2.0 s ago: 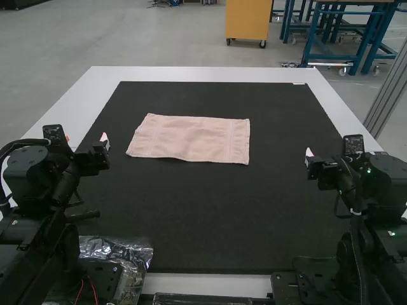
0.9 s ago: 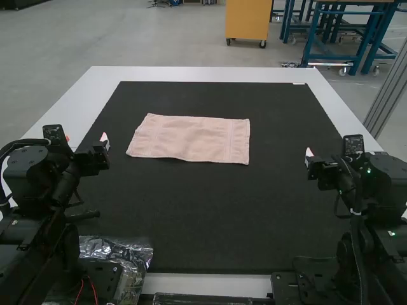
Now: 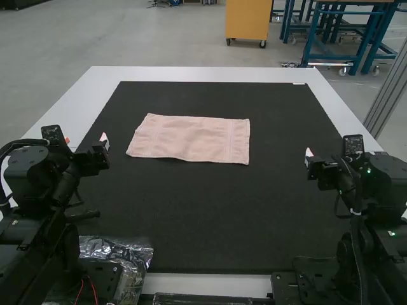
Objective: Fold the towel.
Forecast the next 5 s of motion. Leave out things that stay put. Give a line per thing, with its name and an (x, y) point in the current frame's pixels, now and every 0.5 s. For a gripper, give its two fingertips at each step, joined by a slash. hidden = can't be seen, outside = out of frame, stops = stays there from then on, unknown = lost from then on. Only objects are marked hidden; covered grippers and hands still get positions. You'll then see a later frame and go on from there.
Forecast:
robot's left gripper: (68, 143)/(103, 136) (19, 109)/(67, 102) (26, 99)/(75, 101) (55, 54)/(95, 56) (97, 99)/(125, 96) (112, 117)/(136, 113) (117, 115)/(140, 113) (127, 118)/(149, 120) (126, 121)/(147, 122) stops
robot's right gripper: (310, 151)/(345, 145) (337, 111)/(383, 108) (340, 101)/(389, 93) (325, 52)/(364, 49) (283, 108)/(308, 109) (258, 123)/(280, 123) (249, 127)/(268, 126) (244, 127)/(263, 127) (242, 124)/(261, 123) (239, 127)/(257, 126) (239, 128)/(258, 126)

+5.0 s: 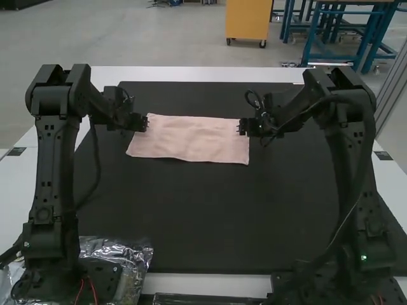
pink towel: (191, 139) (191, 139) (190, 139) (188, 138) (185, 137) (183, 139) (183, 146) (183, 148) stops
robot's left gripper: (127, 124)/(147, 125) (143, 124)/(143, 124) (140, 121)/(140, 121) (138, 121)/(138, 121) (134, 112)/(134, 112) (128, 118)/(128, 118) (125, 129)/(125, 129) (120, 147)/(131, 147) (104, 142)/(126, 142) (101, 142)/(120, 137) (99, 137)/(118, 132)
robot's right gripper: (239, 128)/(258, 126) (249, 127)/(249, 127) (248, 126)/(248, 126) (248, 120)/(248, 120) (249, 121)/(249, 121) (249, 123)/(249, 123) (250, 136)/(250, 136) (243, 151)/(258, 150) (238, 138)/(257, 139) (235, 142)/(254, 142) (231, 150)/(249, 150)

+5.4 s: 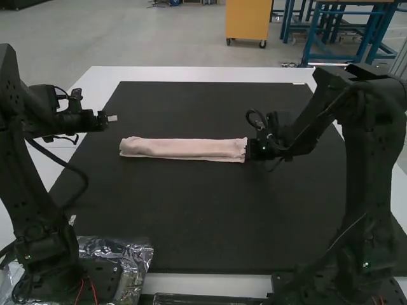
pink towel: (183, 149) (188, 148) (196, 147) (197, 146) (188, 145) (183, 144) (178, 146) stops
robot's left gripper: (94, 121)/(114, 117) (92, 120)/(113, 118) (97, 116)/(119, 116) (96, 115)/(119, 116) (97, 118)/(119, 120) (97, 118)/(119, 120) (95, 113)/(118, 116) (95, 113)/(118, 116) (89, 104)/(115, 108) (83, 90)/(112, 93) (87, 55)/(121, 59)
robot's right gripper: (242, 150)/(243, 150) (256, 152)/(256, 152) (267, 133)/(267, 133) (221, 124)/(221, 124) (190, 130)/(190, 130) (173, 125)/(173, 125) (152, 133)/(164, 132) (168, 107)/(168, 107) (174, 123)/(174, 123) (173, 146)/(173, 146) (170, 125)/(176, 125)

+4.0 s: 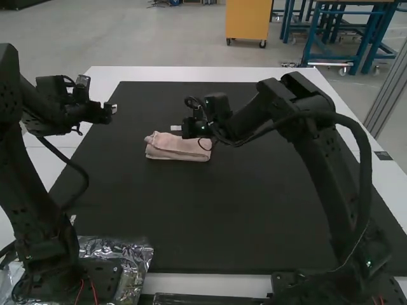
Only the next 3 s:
robot's left gripper: (89, 104)/(115, 108) (83, 90)/(112, 93) (87, 55)/(121, 59) (75, 20)/(116, 27) outside/(68, 3) outside/(38, 16) (53, 101)/(98, 105)
robot's right gripper: (174, 123)/(174, 123) (173, 146)/(173, 146) (170, 125)/(176, 125) (225, 19)/(246, 21) outside outside (330, 105)/(367, 104)

